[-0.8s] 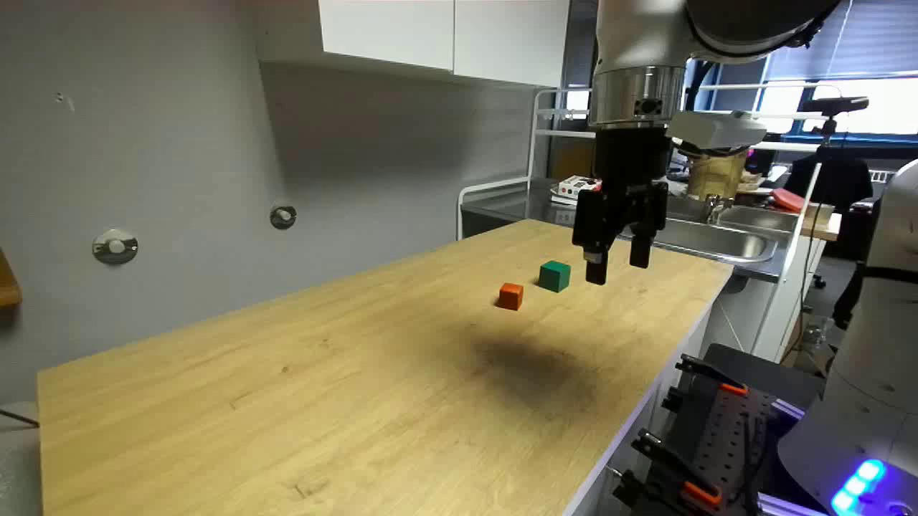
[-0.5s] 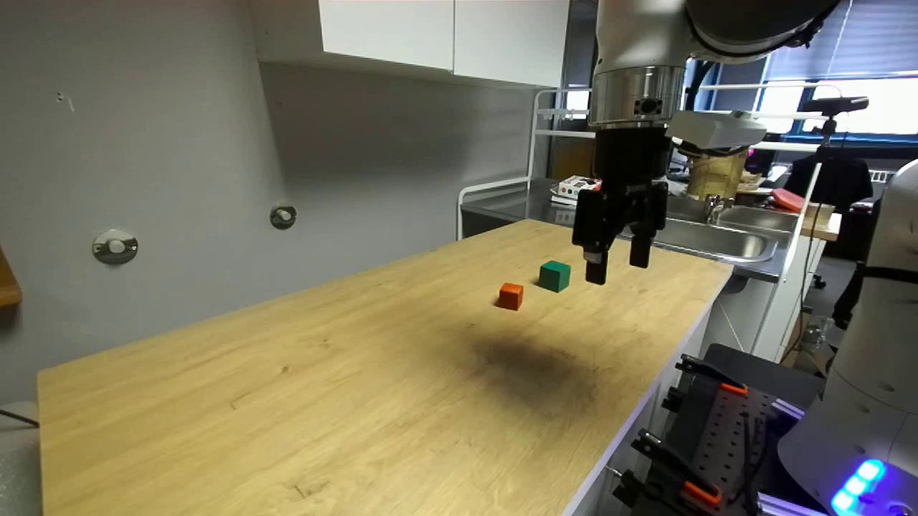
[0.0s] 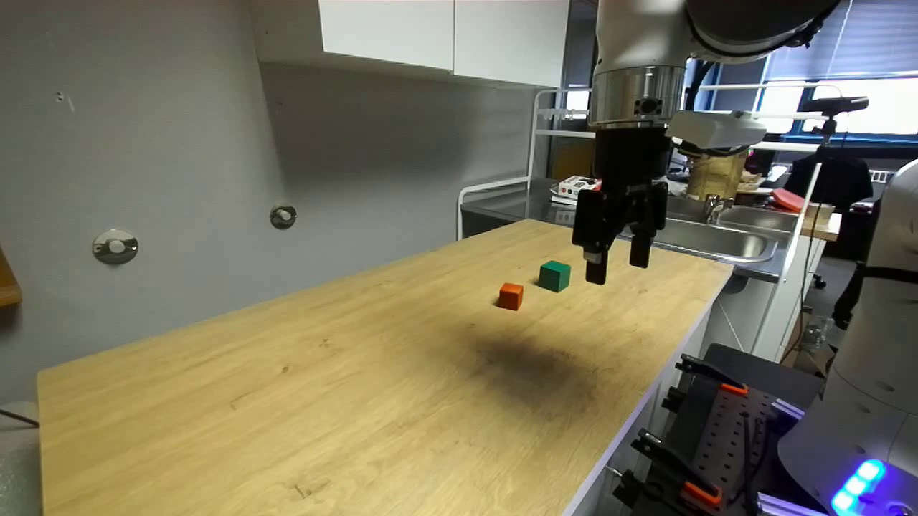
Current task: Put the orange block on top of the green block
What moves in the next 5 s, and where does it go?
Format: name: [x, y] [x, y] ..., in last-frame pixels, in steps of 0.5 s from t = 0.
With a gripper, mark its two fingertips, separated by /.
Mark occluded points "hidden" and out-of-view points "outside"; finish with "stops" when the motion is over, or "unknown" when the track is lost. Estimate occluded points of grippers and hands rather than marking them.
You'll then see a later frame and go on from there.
orange block: [511, 297] [511, 297] [511, 297] [511, 297] [511, 297] [511, 294] [514, 285] [516, 277] [529, 268] [542, 254] [556, 251]
gripper: [635, 264]/[597, 280] [620, 259]/[579, 271] [570, 248]/[530, 254] [535, 259]/[496, 263] [529, 273]/[492, 277] [529, 296]/[496, 302] [515, 293]/[492, 298] [522, 281]/[498, 283] [543, 274]/[520, 274] [553, 258]/[529, 255] [569, 259]/[544, 255]

